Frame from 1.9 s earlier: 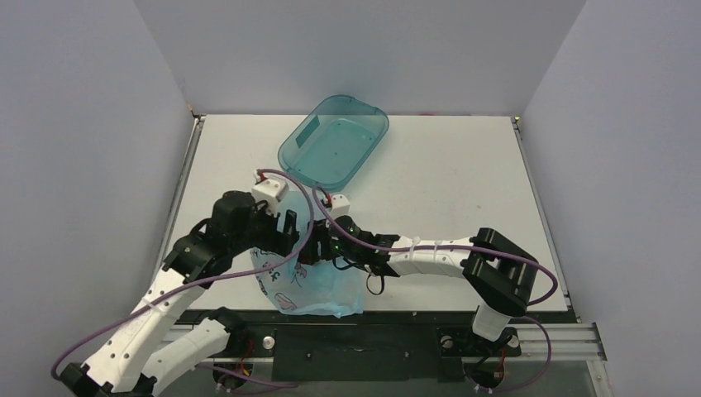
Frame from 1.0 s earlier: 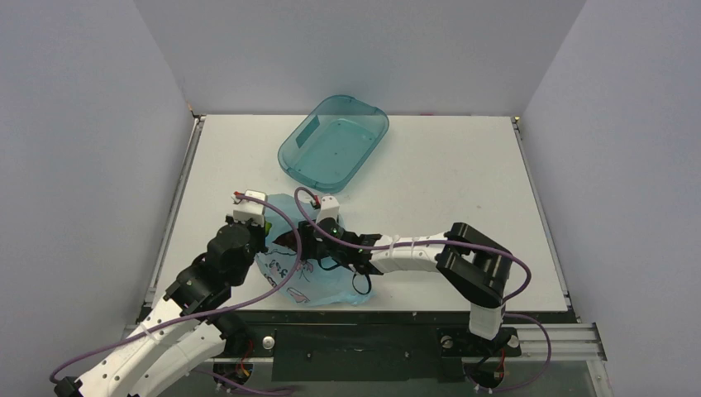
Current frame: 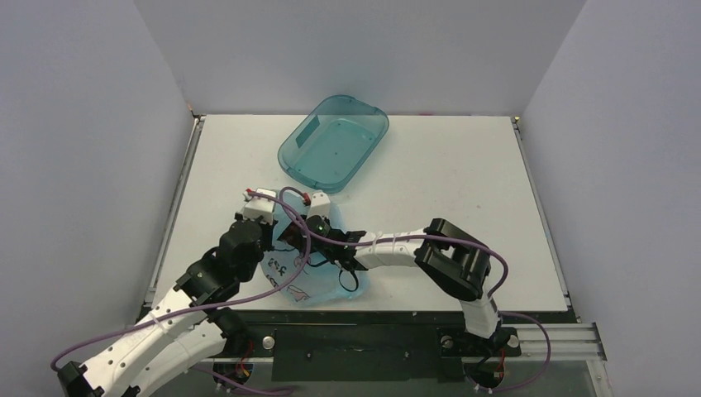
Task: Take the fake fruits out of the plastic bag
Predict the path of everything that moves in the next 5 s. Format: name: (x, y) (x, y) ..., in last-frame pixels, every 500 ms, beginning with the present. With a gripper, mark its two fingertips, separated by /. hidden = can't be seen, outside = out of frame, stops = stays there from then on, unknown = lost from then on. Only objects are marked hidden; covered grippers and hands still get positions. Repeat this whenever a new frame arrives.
dark red grape bunch: (291, 236) (292, 234) (297, 233) (312, 226) (334, 198) (343, 160) (353, 121) (354, 138) (358, 142) stops
green apple: hidden hidden hidden (278, 228) (293, 227) stops
robot's right gripper: (298, 237)/(306, 235) (293, 233)/(295, 233) (291, 225)/(293, 224) (312, 223)/(314, 222) (340, 185)/(342, 184) (362, 130)/(364, 130) (358, 111)/(360, 111) (342, 124)/(356, 126) (347, 164)/(363, 162) (325, 248)/(342, 240) (295, 248)/(319, 242)

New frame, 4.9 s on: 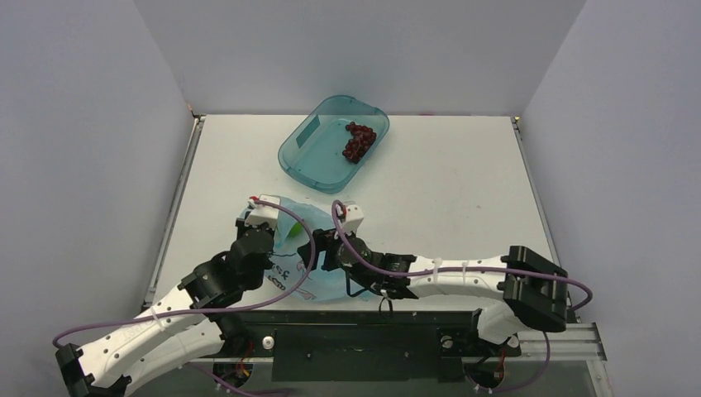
light blue plastic bag: (312, 253) (309, 248) (309, 244) (324, 241) (321, 242) (320, 238) (322, 239) (318, 247) (321, 249) (321, 246) (321, 242)
green apple: (294, 228) hidden hidden hidden (273, 246) (270, 245) (278, 249) hidden hidden hidden (292, 248)
robot's left gripper: (257, 220)/(259, 221) (262, 221)/(264, 222) (270, 223)/(273, 224) (277, 230)/(279, 231) (262, 234)/(264, 234) (262, 235)/(264, 235) (257, 243)/(259, 242) (257, 263)/(259, 262) (261, 264)/(263, 263) stops
robot's right gripper: (299, 249)/(322, 243) (284, 235)/(310, 235) (283, 224)/(307, 226) (288, 231)/(315, 232) (275, 234)/(302, 229) (280, 233)/(296, 229) (318, 217)/(321, 216) (303, 278)/(310, 273) (302, 248)/(322, 240) (305, 233)/(329, 228) (298, 230)/(322, 225)

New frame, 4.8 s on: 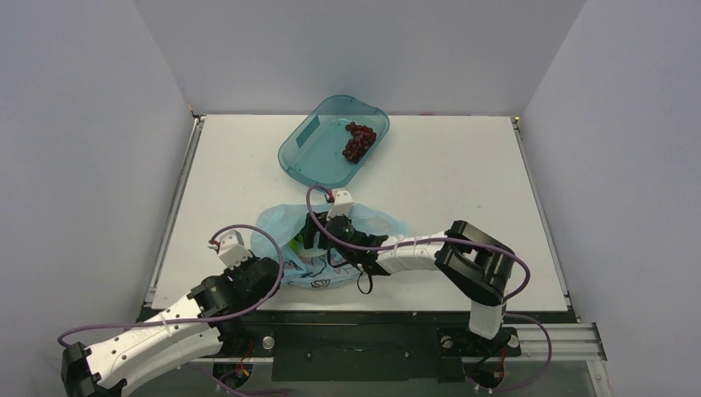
small striped green watermelon: (302, 241) (299, 237) (301, 233) (311, 237) (318, 241) (321, 208) (334, 166) (342, 162) (340, 164) (337, 171) (336, 177)
robot's right gripper: (302, 231)/(326, 226) (290, 227)/(317, 221) (286, 222)/(310, 217) (296, 231)/(319, 222) (310, 254)/(330, 242) (313, 212)/(334, 201) (322, 152)/(346, 152) (328, 155)/(350, 154) (326, 162)/(349, 158) (324, 166)/(350, 160) (341, 171)/(368, 167)

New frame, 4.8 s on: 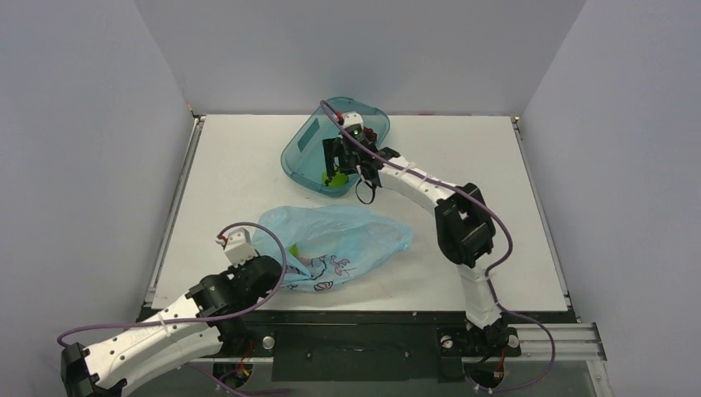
light blue plastic bag: (326, 246) (326, 245) (344, 232) (334, 240) stops
green apple: (291, 251) (294, 249) hidden hidden hidden (296, 252) hidden hidden (310, 238) (330, 234) (350, 217)
robot's left gripper: (268, 271)/(270, 270) (273, 262)/(274, 261) (310, 222)/(312, 222) (276, 264)/(277, 263) (282, 266)/(290, 264) (255, 217)/(271, 212) (249, 252)/(261, 245) (275, 254)/(286, 248) (272, 253)/(283, 248) (267, 259)/(279, 253) (257, 230)/(272, 222)
robot's right gripper: (329, 167)/(356, 162) (337, 212)/(354, 204) (333, 246)/(343, 243) (322, 249)/(342, 241) (303, 247)/(324, 238) (307, 238)/(326, 232) (300, 246)/(319, 239) (290, 242)/(309, 235) (289, 240)/(306, 234) (313, 230)/(333, 222) (348, 220)/(370, 212)

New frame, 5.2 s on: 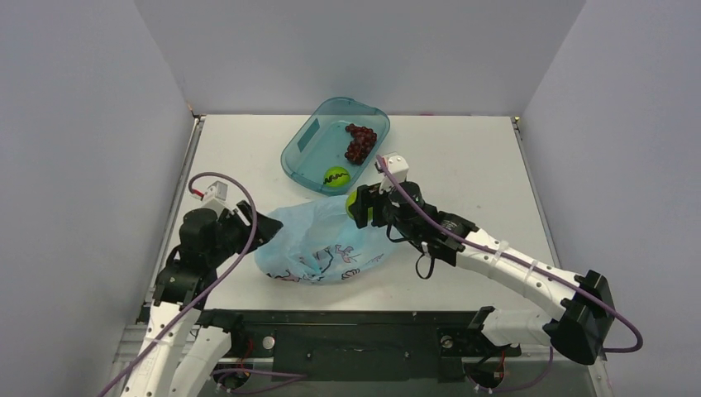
light blue plastic bag: (326, 240) (331, 241) (314, 235) (297, 232) stops
green apple: (359, 204) (362, 192) (338, 225) (311, 260) hidden hidden hidden (320, 170) (337, 136) (332, 149) (321, 163)
robot's left gripper: (267, 230)/(281, 223) (303, 249)/(309, 248) (255, 196)/(257, 195) (264, 222)/(266, 222) (265, 233)/(267, 233) (264, 237)/(266, 237) (252, 241)/(267, 236) (233, 220)/(250, 213) (238, 235)/(259, 227) (244, 237)/(267, 230) (247, 237)/(271, 230)
robot's right gripper: (352, 206)/(375, 199) (356, 194)/(379, 187) (376, 184)/(378, 183) (339, 206)/(346, 203) (303, 265)/(323, 247) (298, 262)/(319, 243) (297, 247)/(315, 232) (320, 164)/(342, 158) (329, 140)/(349, 138) (327, 146)/(351, 143) (329, 142)/(355, 137)

